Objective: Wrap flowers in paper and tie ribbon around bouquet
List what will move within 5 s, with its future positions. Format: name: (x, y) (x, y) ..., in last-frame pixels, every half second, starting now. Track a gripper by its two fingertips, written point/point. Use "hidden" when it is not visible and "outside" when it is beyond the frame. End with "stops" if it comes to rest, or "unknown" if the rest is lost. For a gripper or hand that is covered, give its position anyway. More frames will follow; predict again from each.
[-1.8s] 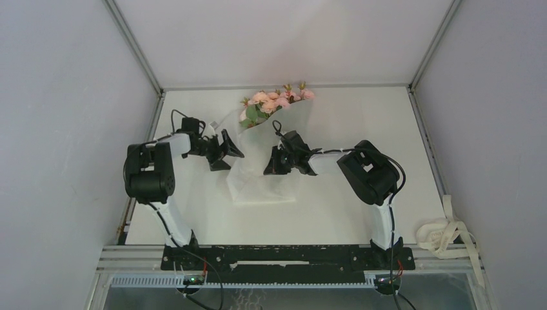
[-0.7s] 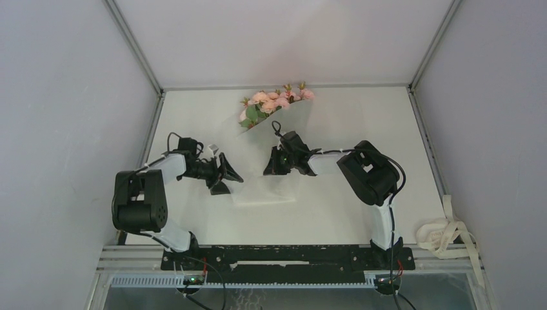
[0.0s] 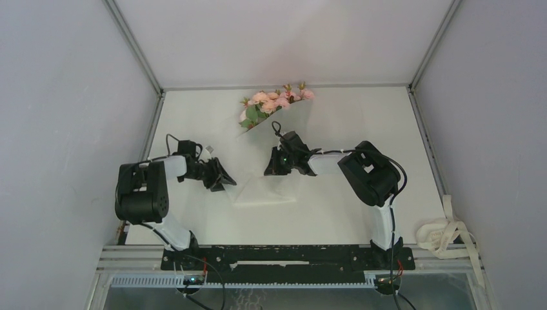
pink flower bouquet in white paper: (264, 143) (267, 143) (278, 139) (279, 139) (278, 139) (275, 139) stops
robot's left gripper: (232, 188)/(236, 184) (239, 176)/(239, 176) (275, 159)/(275, 159) (279, 164)/(279, 164) (279, 162)/(279, 162) (285, 167)/(285, 167) (281, 173)/(281, 173) stops
robot's right gripper: (265, 174)/(265, 174) (265, 175)/(265, 175) (266, 176)/(266, 176) (277, 177)/(277, 177) (294, 176)/(294, 176) (283, 179)/(283, 179) (295, 178)/(295, 178) (304, 136)/(306, 138) (270, 105)/(280, 101) (243, 125)/(252, 111) (240, 130)/(249, 113)

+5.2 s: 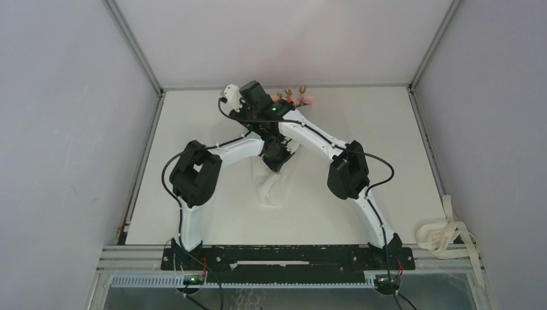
robot's left gripper: (279, 172)/(279, 172) (278, 172)/(278, 172) (278, 171)/(280, 174) (275, 170)/(283, 183) (269, 171)/(277, 188) (265, 181)/(267, 184) (280, 198)/(280, 198) (281, 199)/(281, 199) (280, 198)/(280, 198) (281, 192)/(281, 192) (281, 200)/(281, 200)
robot's right gripper: (245, 123)/(251, 114) (245, 126)/(248, 121) (269, 112)/(269, 112) (291, 116)/(291, 116) (290, 116)/(290, 116) (290, 118)/(290, 118) (291, 121)/(291, 121) (307, 114)/(311, 115) (300, 161)/(300, 161) (284, 164)/(284, 164) (288, 164)/(288, 164)

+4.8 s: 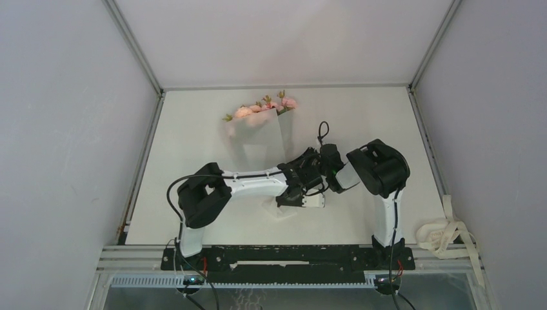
cream ribbon: (446, 236) (446, 236) (446, 236) (446, 236) (446, 236) (446, 236) (446, 236) (446, 236) (443, 232) (421, 203) (398, 173)
robot's left gripper: (281, 199)/(281, 199) (281, 200)/(281, 200) (281, 200)/(281, 200) (281, 199)/(280, 204) (284, 210)/(283, 218) (281, 187)/(281, 187) (290, 204)/(290, 210) stops
robot's right gripper: (285, 165)/(285, 165) (294, 136)/(299, 137) (278, 147)/(285, 148) (281, 149)/(281, 149) (286, 153)/(286, 153) (286, 149)/(286, 149) (288, 151)/(289, 151) (375, 133)/(394, 148) (432, 201)/(433, 225) (419, 204)/(419, 205) (362, 118)/(362, 118)

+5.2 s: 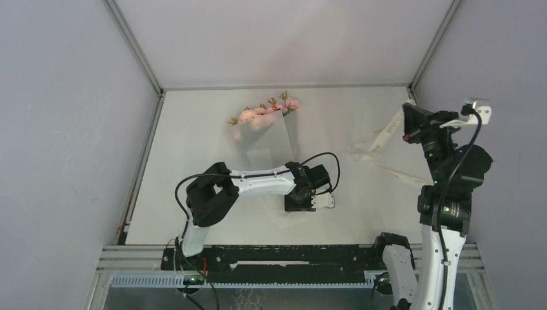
cream ribbon: (387, 158) (382, 169) (377, 180) (373, 189) (374, 191) (375, 194) (373, 195) (372, 197) stops
robot's left gripper: (289, 204)/(289, 211) (289, 204)/(289, 211) (289, 204)/(289, 211) (289, 204)/(289, 211) (289, 204)/(289, 211) (289, 204)/(289, 211) (289, 204)/(289, 211) (289, 203)/(289, 211) (289, 203)/(289, 211) (289, 202)/(289, 211) (313, 175)/(320, 188)
robot's right gripper: (405, 103)/(405, 103) (352, 137)/(352, 137) (394, 105)/(394, 105) (373, 117)/(373, 117) (362, 152)/(373, 158) (343, 179)/(351, 181) (325, 182)/(325, 182) (308, 159)/(323, 162) (289, 159)/(301, 164) (287, 165)/(287, 165) (291, 154)/(291, 154)

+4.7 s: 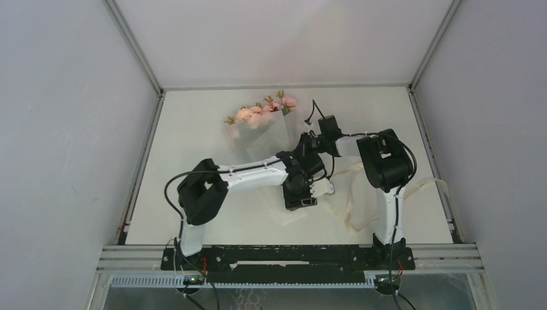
pink flower bouquet in white paper: (270, 150) (280, 140) (283, 138) (284, 137) (296, 135) (323, 127) (325, 148) (328, 165) (331, 171) (332, 169) (327, 167)
cream ribbon: (370, 198) (367, 198) (366, 197) (359, 199) (338, 198) (329, 188) (327, 193) (328, 197) (342, 201) (356, 206) (355, 206)
robot's left gripper: (291, 195)/(293, 209) (321, 176)/(330, 186) (320, 180)/(326, 186) (313, 210)/(313, 210) (254, 223)/(254, 223) (231, 177)/(231, 177) (227, 174)/(227, 174) (223, 155)/(223, 155) (298, 180)/(298, 180) (311, 203)/(311, 203) (310, 203)/(310, 203)
robot's right gripper: (288, 160)/(288, 160) (296, 149)/(296, 149) (298, 148)/(298, 148) (299, 145)/(299, 145) (303, 138)/(303, 138) (304, 144)/(304, 144) (310, 174)/(310, 174) (317, 196)/(317, 196) (323, 199)/(326, 201) (352, 178)/(362, 191) (338, 171)/(342, 176)

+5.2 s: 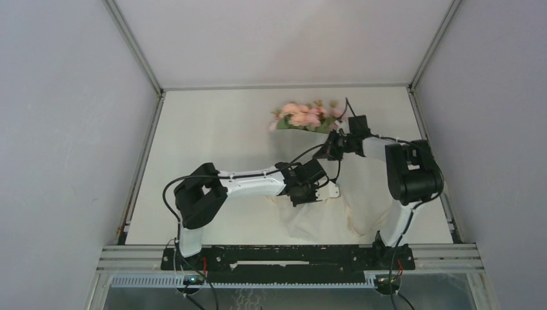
pink flower bouquet in white paper: (308, 160) (299, 160) (291, 159) (285, 160) (286, 162) (287, 165) (282, 162) stops
cream ribbon: (351, 206) (350, 210) (348, 215) (340, 210) (320, 193) (304, 185) (297, 176) (301, 178) (309, 184) stops
robot's left gripper: (302, 200)/(302, 200) (281, 182)/(281, 182) (304, 226)/(304, 226) (299, 225)/(299, 225) (242, 145)/(242, 145) (196, 114)/(196, 114) (182, 74)/(182, 74) (282, 151)/(282, 151) (290, 180)/(290, 180) stops
robot's right gripper: (314, 157)/(314, 157) (300, 156)/(300, 156) (301, 154)/(301, 154) (302, 152)/(302, 152) (303, 157)/(303, 157) (304, 159)/(304, 159) (297, 155)/(297, 155) (295, 157)/(296, 157) (314, 143)/(322, 147) (379, 150)/(396, 168) (342, 175)/(353, 191)

